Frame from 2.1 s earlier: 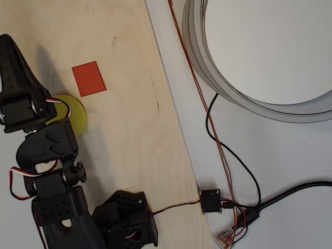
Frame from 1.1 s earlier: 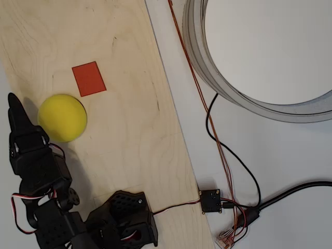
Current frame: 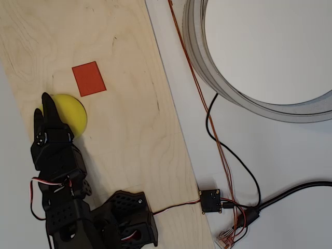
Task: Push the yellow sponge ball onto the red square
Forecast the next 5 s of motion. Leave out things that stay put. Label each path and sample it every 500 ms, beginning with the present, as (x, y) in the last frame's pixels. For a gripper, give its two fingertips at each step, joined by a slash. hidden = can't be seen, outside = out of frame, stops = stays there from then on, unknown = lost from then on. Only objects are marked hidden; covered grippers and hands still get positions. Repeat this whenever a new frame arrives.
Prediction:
yellow sponge ball: (62, 118) (64, 115) (71, 105) (73, 100) (72, 100) (72, 100) (72, 100) (72, 95) (73, 87) (73, 84) (74, 84)
gripper: (37, 106)/(43, 95) (43, 102)/(50, 91) (63, 81)/(68, 71) (69, 67)/(74, 57) (63, 84)/(70, 74) (61, 110)/(68, 100) (69, 111)/(77, 101) (71, 104)/(80, 94) (72, 94)/(80, 84) (71, 95)/(80, 85) (50, 104)/(58, 93)

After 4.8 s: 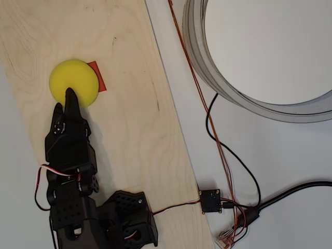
yellow sponge ball: (74, 84) (74, 84) (77, 83) (83, 80) (87, 78) (88, 77) (88, 77) (84, 79) stops
gripper: (60, 101)/(68, 91) (45, 99)/(53, 88) (51, 89)/(59, 79) (60, 84)/(68, 74) (66, 81)/(75, 72) (64, 81)/(73, 71) (63, 81)/(72, 71) (59, 78)/(68, 68) (62, 76)/(72, 67) (42, 76)/(41, 71) (5, 82)/outside

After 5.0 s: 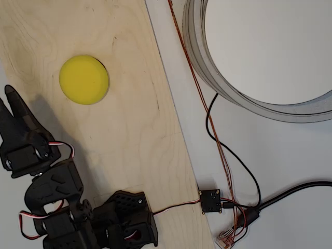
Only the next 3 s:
gripper: (5, 82)/outside (5, 74)/outside (8, 71)/outside (19, 59)/(18, 59) (8, 58)/(4, 58) (10, 60)/outside (20, 55)/(20, 55)

